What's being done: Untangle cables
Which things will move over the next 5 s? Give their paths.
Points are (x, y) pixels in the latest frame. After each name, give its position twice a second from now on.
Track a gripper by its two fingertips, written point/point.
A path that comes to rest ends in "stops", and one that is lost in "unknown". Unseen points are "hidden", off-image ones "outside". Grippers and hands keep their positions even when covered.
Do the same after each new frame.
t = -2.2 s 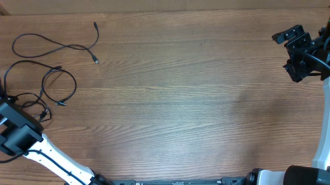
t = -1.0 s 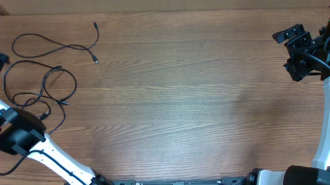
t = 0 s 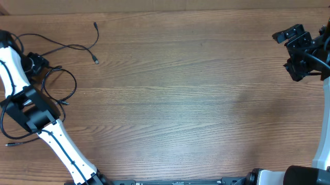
short black USB cable: (57, 45) (57, 45) (57, 45) (57, 45) (57, 45) (57, 45) (57, 45) (58, 43) (62, 36) stops
long black cable with silver plug: (42, 83) (44, 80) (45, 78) stops
robot's left gripper: (38, 81)/(48, 67) (58, 66)/(60, 64) (61, 58)/(61, 58) (58, 56)/(64, 47) (57, 47)/(71, 29) (62, 48)/(70, 35) (64, 52)/(70, 41) (68, 43)/(68, 43) (70, 33)/(70, 33) (65, 27)/(71, 15) (51, 64)/(58, 47)
robot's right gripper: (275, 37)/(286, 64) (275, 38)/(285, 64) (275, 38)/(285, 64) (275, 37)/(286, 63) (275, 36)/(286, 62) (274, 37)/(285, 63) (272, 39)/(283, 65) (271, 41)/(282, 67) (270, 45)/(281, 71) stops

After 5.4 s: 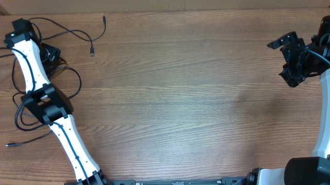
long black cable with silver plug: (47, 76) (49, 73) (55, 67) (55, 66) (53, 69) (52, 71) stops
robot's left gripper: (51, 72)/(58, 60) (59, 49)/(59, 49) (66, 44)/(66, 44) (45, 65)/(47, 61) (38, 84)/(46, 71) (29, 89)/(35, 76) (8, 74)/(14, 56) outside/(8, 11) (41, 56)/(70, 36) (59, 126)/(90, 111) (69, 137)/(98, 122)
robot's right gripper: (269, 47)/(281, 73) (270, 46)/(281, 72) (270, 45)/(281, 72) (269, 47)/(281, 73) (269, 47)/(281, 73) (269, 47)/(280, 73) (266, 47)/(279, 72) (266, 64)/(285, 86) (264, 93)/(288, 110) (261, 101)/(286, 116) (261, 100)/(287, 114)

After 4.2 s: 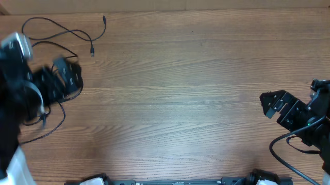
robot's left gripper: (48, 85)/(79, 68) (67, 136)/(96, 122) stops
robot's right gripper: (263, 97)/(287, 113) (261, 100)/(287, 114) (261, 100)/(287, 114) (261, 100)/(287, 114) (260, 99)/(287, 109) (235, 107)/(262, 102) (225, 111)/(251, 100) (224, 110)/(251, 99) (230, 107)/(257, 100) (236, 104)/(262, 102) (239, 104)/(267, 101)

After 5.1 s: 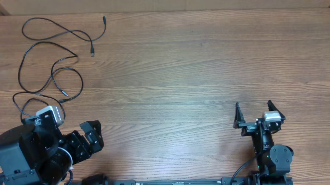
robot's left gripper: (69, 137)/(98, 122) (69, 137)/(98, 122) (69, 137)/(98, 122) (69, 137)/(98, 122) (69, 137)/(98, 122) (81, 103)/(113, 102) (81, 100)/(114, 103) (76, 102)/(108, 102) (68, 109)/(100, 105) (68, 107)/(99, 102) (75, 109)/(104, 104)

